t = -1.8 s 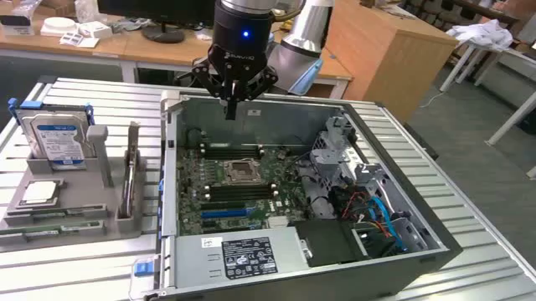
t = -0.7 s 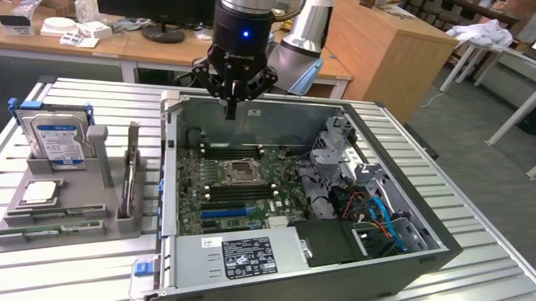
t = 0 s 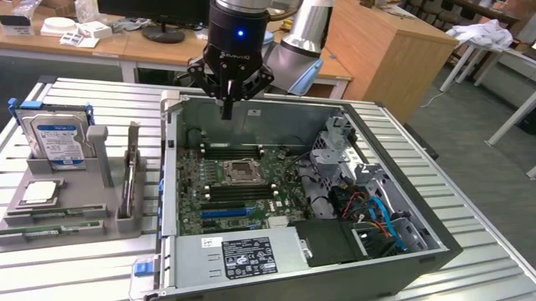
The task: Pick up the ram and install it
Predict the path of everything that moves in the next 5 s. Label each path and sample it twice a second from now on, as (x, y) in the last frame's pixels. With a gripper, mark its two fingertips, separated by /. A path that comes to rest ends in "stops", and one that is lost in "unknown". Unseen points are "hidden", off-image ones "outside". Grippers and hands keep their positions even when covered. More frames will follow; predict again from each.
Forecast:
black two-finger gripper: (224, 119)/(229, 119) (220, 118)/(224, 118) (216, 118)/(220, 118) (211, 118)/(216, 118) (206, 118)/(210, 118) (200, 117)/(204, 117) (195, 117)/(199, 117) (189, 117)/(193, 117) (183, 117)/(187, 117) (177, 117)/(182, 117) (172, 117)/(176, 117)

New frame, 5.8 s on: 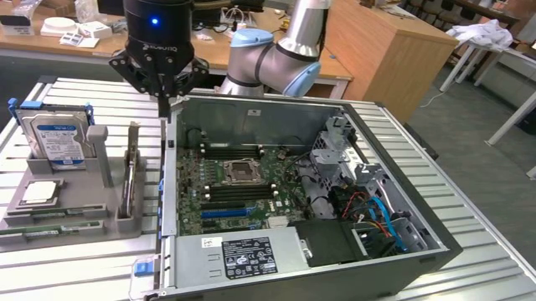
black two-finger gripper: (162, 116)/(167, 116) (154, 116)/(158, 116) (146, 116)/(150, 116) (137, 116)/(142, 116) (129, 115)/(133, 115) (120, 115)/(125, 115) (112, 115)/(116, 115) (103, 114)/(107, 114) (95, 114)/(99, 114) (87, 113)/(91, 113) (78, 113)/(83, 113)

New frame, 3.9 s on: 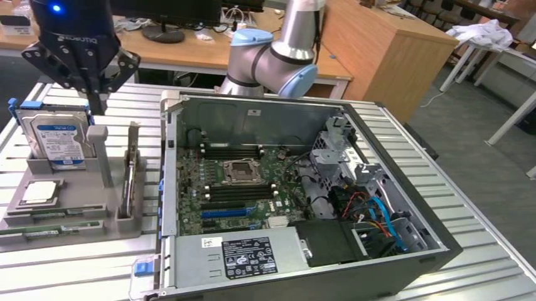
black two-finger gripper: (96, 114)/(100, 114) (88, 113)/(93, 113) (80, 113)/(85, 113) (72, 113)/(77, 113) (63, 113)/(68, 113) (54, 113)/(59, 113) (47, 112)/(52, 112) (39, 112)/(44, 112) (33, 112)/(38, 112) stops

